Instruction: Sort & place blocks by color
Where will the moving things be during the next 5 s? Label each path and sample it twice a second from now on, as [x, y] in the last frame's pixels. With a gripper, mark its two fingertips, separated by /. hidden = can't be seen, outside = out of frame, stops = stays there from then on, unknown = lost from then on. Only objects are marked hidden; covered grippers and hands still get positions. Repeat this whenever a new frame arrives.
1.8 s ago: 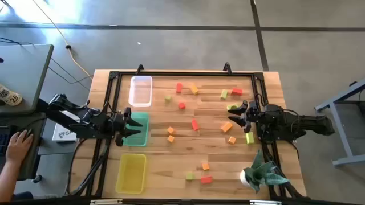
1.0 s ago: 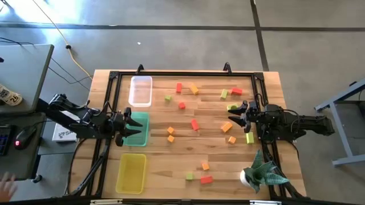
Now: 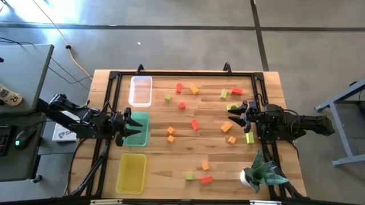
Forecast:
robot's right gripper: [228, 117]/[228, 111] [228, 117]/[228, 111] [228, 117]/[228, 111] [228, 117]/[228, 111] [228, 117]/[228, 111] [228, 114]/[228, 109] [236, 99]/[235, 96] [243, 92]/[243, 88] [239, 89]/[243, 86] [231, 87]/[237, 86] [230, 87]/[237, 85]

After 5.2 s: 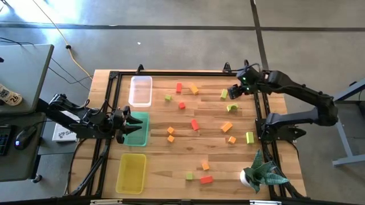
green arch block: [232, 107] [232, 107] [232, 107] [232, 107] [232, 107] hidden hidden hidden hidden hidden [177, 112]
robot's right gripper: [232, 90]/[239, 88] [229, 96]/[234, 92] [229, 102]/[233, 97] [231, 105]/[232, 99] [236, 108]/[237, 102] [232, 108]/[232, 102] [233, 110]/[233, 104] [230, 110]/[230, 109] [216, 111]/[216, 111] [195, 109]/[195, 109] [177, 117]/[177, 117]

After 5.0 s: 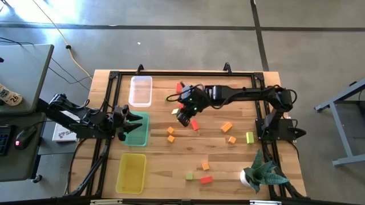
green arch block: [177, 112] [167, 113] [160, 113] [161, 114] [164, 116] [165, 116] [165, 116] [165, 116] [166, 117] [164, 114] [157, 104]
robot's left gripper: [143, 119]/[143, 125] [140, 111]/[138, 120] [139, 107]/[139, 117] [152, 109]/[152, 120] [160, 110]/[160, 120] [166, 109]/[166, 120] [168, 109]/[167, 119] [168, 113]/[167, 118] [168, 114]/[167, 119] [167, 112]/[167, 117] [159, 101]/[160, 105]
robot's right gripper: [177, 117]/[177, 117] [162, 119]/[162, 118] [157, 114]/[157, 113] [160, 116]/[160, 116] [164, 119]/[164, 118] [165, 119]/[165, 118] [165, 120]/[165, 119] [165, 120]/[165, 119] [165, 120]/[166, 118] [168, 122]/[170, 116] [171, 118]/[174, 112]

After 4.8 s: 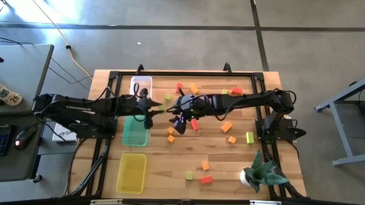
green arch block: [162, 108] [151, 97] hidden hidden hidden hidden hidden [140, 95] hidden hidden hidden
red cylinder block: [195, 125] [195, 125] [195, 125] [195, 125] [195, 125] hidden hidden hidden hidden hidden [168, 104]
robot's left gripper: [163, 105]/[164, 109] [152, 94]/[153, 98] [143, 90]/[145, 93] [143, 90]/[146, 94] [142, 89]/[146, 94] [147, 82]/[151, 87] [152, 79]/[155, 85] [152, 80]/[156, 85] [158, 88]/[159, 95] [162, 91]/[161, 98] [164, 94]/[162, 100]
robot's right gripper: [170, 120]/[173, 114] [173, 110]/[176, 105] [179, 101]/[183, 96] [184, 112]/[189, 108] [189, 120]/[194, 117] [191, 127]/[197, 124] [194, 131]/[199, 128] [194, 131]/[197, 129] [175, 128]/[177, 125] [167, 121]/[168, 118] [167, 109]/[168, 105]

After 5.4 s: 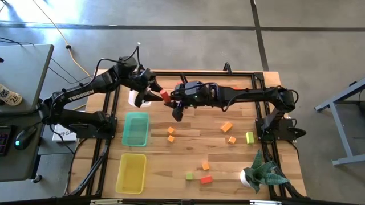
red cylinder block: [165, 96] [164, 91] [164, 92] [155, 99] [147, 106] hidden hidden hidden hidden [141, 135] [141, 135]
robot's left gripper: [166, 93]/[163, 99] [169, 88]/[167, 93] [168, 89]/[167, 92] [161, 98]/[161, 101] [147, 108]/[148, 112] [137, 117]/[138, 121] [132, 125]/[133, 128] [131, 126]/[132, 129] [136, 124]/[138, 130] [141, 123]/[143, 129] [151, 119]/[151, 125]
robot's right gripper: [165, 103]/[166, 99] [163, 99]/[164, 95] [164, 101]/[166, 95] [171, 93]/[174, 87] [181, 78]/[185, 73] [183, 81]/[188, 77] [190, 88]/[196, 84] [193, 92]/[198, 88] [193, 93]/[197, 91] [193, 96]/[195, 94] [187, 100]/[189, 98]

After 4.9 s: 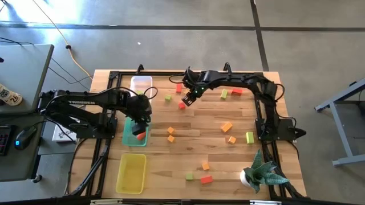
orange rectangular block: hidden [182, 96] [178, 103] [174, 110] [169, 117] [166, 121] [162, 125] [149, 137] [135, 150] hidden hidden
robot's left gripper: [148, 120]/[148, 126] [160, 113]/[160, 120] [169, 110]/[169, 116] [171, 115]/[169, 120] [171, 116]/[169, 121] [171, 117]/[169, 121] [168, 121]/[167, 124] [149, 137]/[148, 140] [135, 151]/[134, 156] [135, 163]/[134, 167] [135, 169]/[134, 176]
robot's right gripper: [189, 100]/[191, 98] [183, 102]/[185, 100] [175, 109]/[177, 106] [173, 119]/[174, 115] [171, 125]/[172, 122] [171, 126]/[172, 122] [170, 127]/[173, 120] [172, 123]/[176, 115] [176, 118]/[179, 111] [178, 118]/[182, 110] [182, 119]/[185, 111]

